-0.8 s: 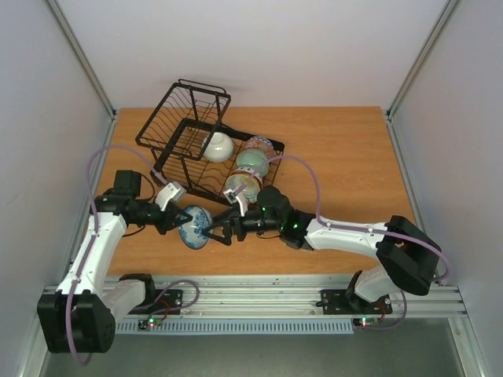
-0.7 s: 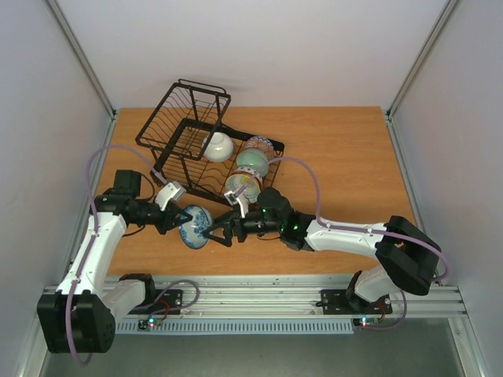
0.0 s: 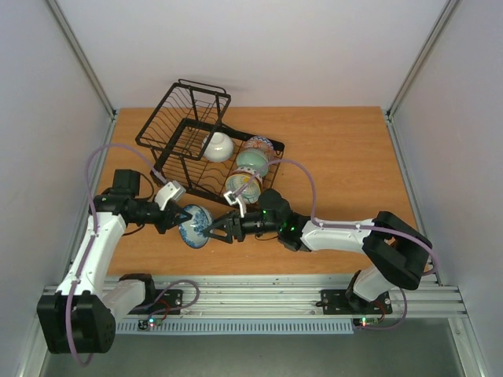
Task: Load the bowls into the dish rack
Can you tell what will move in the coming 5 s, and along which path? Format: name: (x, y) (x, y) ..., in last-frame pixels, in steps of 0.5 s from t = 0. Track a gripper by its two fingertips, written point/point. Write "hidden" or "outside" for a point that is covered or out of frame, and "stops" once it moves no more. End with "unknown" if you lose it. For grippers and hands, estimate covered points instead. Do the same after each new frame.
blue and white patterned bowl: (195, 226) (202, 228) hidden hidden (209, 176) (208, 174) (208, 172) (208, 171) (208, 173) stops
robot's left gripper: (191, 214)/(191, 215) (189, 210)/(193, 216) (181, 199)/(193, 212) stops
robot's right gripper: (206, 241)/(207, 227) (207, 243)/(209, 226) (212, 212)/(220, 191) (212, 203)/(217, 183) (212, 192)/(213, 171) (212, 180)/(209, 162) (212, 178)/(206, 161) (213, 182)/(205, 167) (214, 183)/(205, 163) (216, 185)/(205, 163) (213, 169)/(208, 140)

